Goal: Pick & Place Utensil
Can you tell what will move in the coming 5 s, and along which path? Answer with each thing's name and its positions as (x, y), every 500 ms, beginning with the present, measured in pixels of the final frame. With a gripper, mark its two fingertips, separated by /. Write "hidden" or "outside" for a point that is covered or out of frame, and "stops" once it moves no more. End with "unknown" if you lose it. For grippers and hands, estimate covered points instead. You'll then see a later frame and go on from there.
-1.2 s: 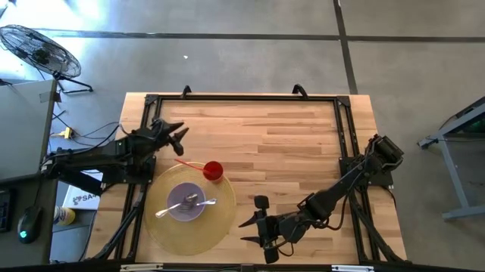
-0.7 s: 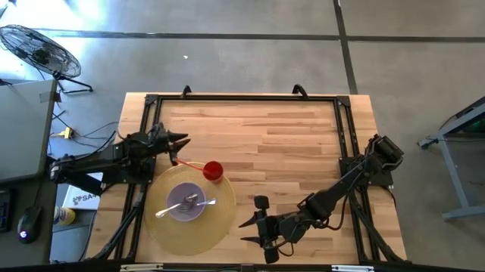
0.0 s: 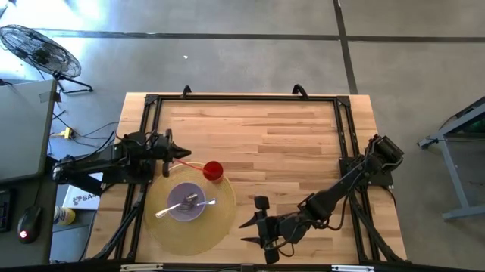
robot's right gripper: (241, 239)/(239, 229) (241, 238)/(239, 228) (241, 239)/(240, 229) (236, 232)/(236, 231) (259, 189)/(259, 188) (292, 156)/(292, 156) (298, 148)/(298, 148) (301, 144)/(301, 144) (306, 140)/(306, 140) stops

